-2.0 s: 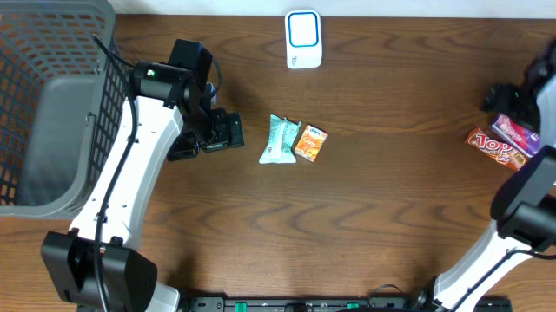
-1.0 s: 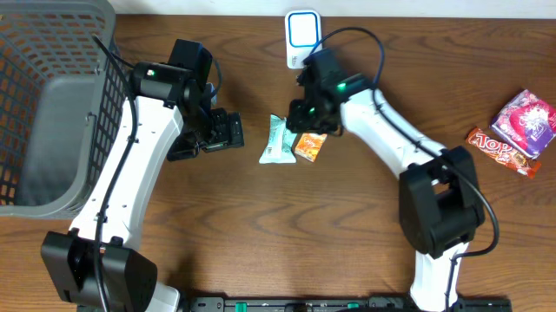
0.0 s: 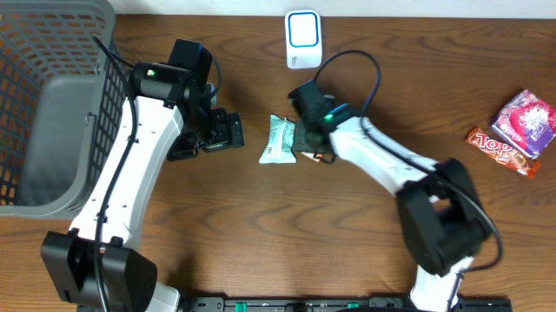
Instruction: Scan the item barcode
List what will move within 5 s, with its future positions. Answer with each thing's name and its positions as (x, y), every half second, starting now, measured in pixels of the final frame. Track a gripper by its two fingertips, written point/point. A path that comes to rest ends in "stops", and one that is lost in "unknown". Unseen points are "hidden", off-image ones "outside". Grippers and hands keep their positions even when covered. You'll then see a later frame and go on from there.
small orange packet: (314, 146) (322, 139) (352, 156) (347, 125) (343, 94) (341, 75) hidden hidden hidden (479, 110) (471, 104)
robot's right gripper: (311, 140)/(311, 140) (323, 138)/(323, 138) (364, 150)/(372, 156) (356, 148)/(371, 152) (347, 148)/(347, 148) (337, 43)/(337, 43) (324, 33)/(324, 33) (339, 22)/(339, 22) (478, 86)/(480, 86) (457, 92)/(493, 110) (375, 82)/(405, 97)

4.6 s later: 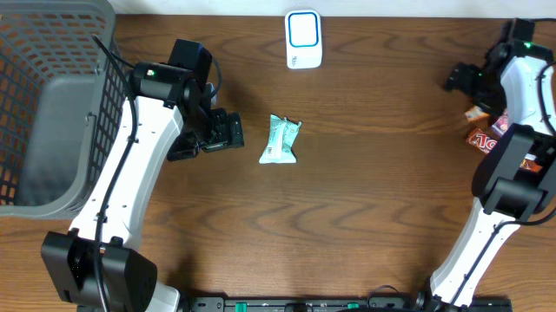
small orange packet: (479, 110) (470, 103) (461, 96) (457, 93) stops
mint green packet: (280, 140) (280, 140) (280, 140) (283, 144) (323, 137) (350, 136) (336, 139) (333, 139) (322, 117) (309, 89) (302, 57)
robot's right gripper: (443, 86)/(478, 104) (354, 87)/(385, 100) (280, 113)/(314, 116) (280, 142)/(288, 143) (326, 126)/(326, 126) (352, 128)/(357, 127) (318, 130)/(338, 128) (341, 124)/(357, 126) (321, 132)/(324, 133) (309, 108)/(309, 108) (312, 45)/(312, 45)

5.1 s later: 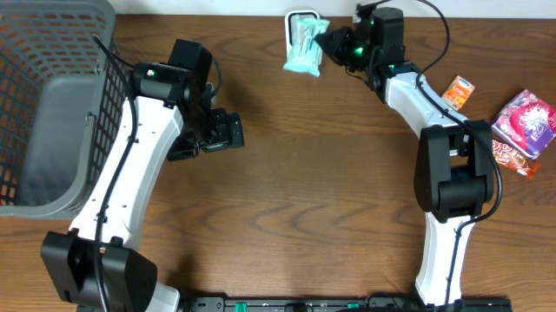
mint green packet: (306, 47) (363, 55) (439, 76) (424, 51) (353, 25) (313, 23) (305, 21) (308, 11) (310, 18) (324, 27) (425, 59)
robot's right gripper: (317, 38)/(317, 38) (352, 38)/(352, 38) (489, 76)/(489, 76) (458, 43)/(458, 43) (335, 17)/(335, 17) (323, 19)/(323, 19) (319, 28)/(319, 28) outside (325, 11)/(325, 11) (322, 19)/(322, 19) (452, 30)/(452, 30)

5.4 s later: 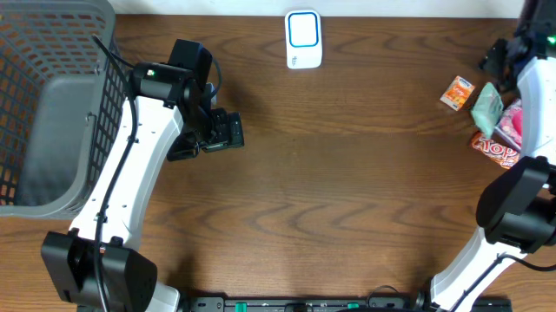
robot's right gripper: (496, 65)/(532, 89) (484, 105)/(528, 128) (443, 143)/(498, 161) (401, 214)/(457, 223) (400, 216)/(456, 225) (400, 215)/(455, 224) (393, 208)/(446, 212) (389, 218)/(436, 218) (398, 202)/(446, 199) (399, 198)/(447, 197) (395, 180)/(441, 178)

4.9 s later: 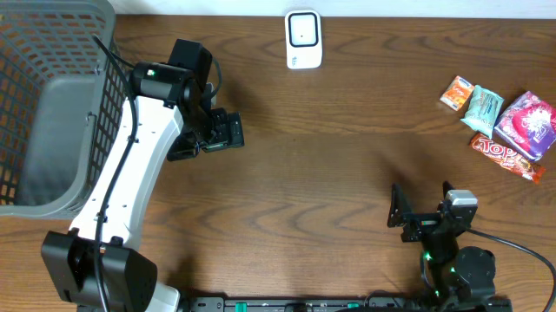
robot's left gripper: (195, 154)/(239, 144) (195, 154)/(239, 144) (195, 154)/(239, 144) (195, 154)/(239, 144) (195, 154)/(239, 144) (195, 154)/(239, 144) (195, 154)/(239, 144) (192, 153)/(236, 144) (188, 173)/(231, 165) (189, 184)/(230, 184) (184, 198)/(224, 202)

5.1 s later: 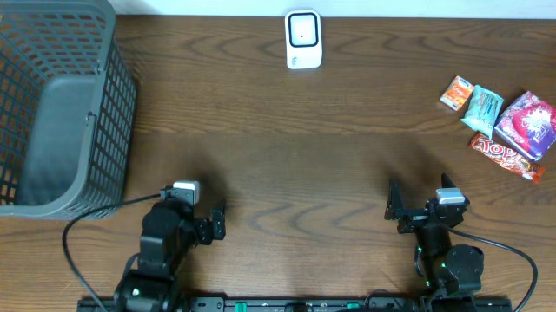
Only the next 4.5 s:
robot's left gripper: (183, 197)/(223, 201) (168, 185)/(210, 188) (153, 177)/(197, 178) (151, 176)/(197, 179) stops

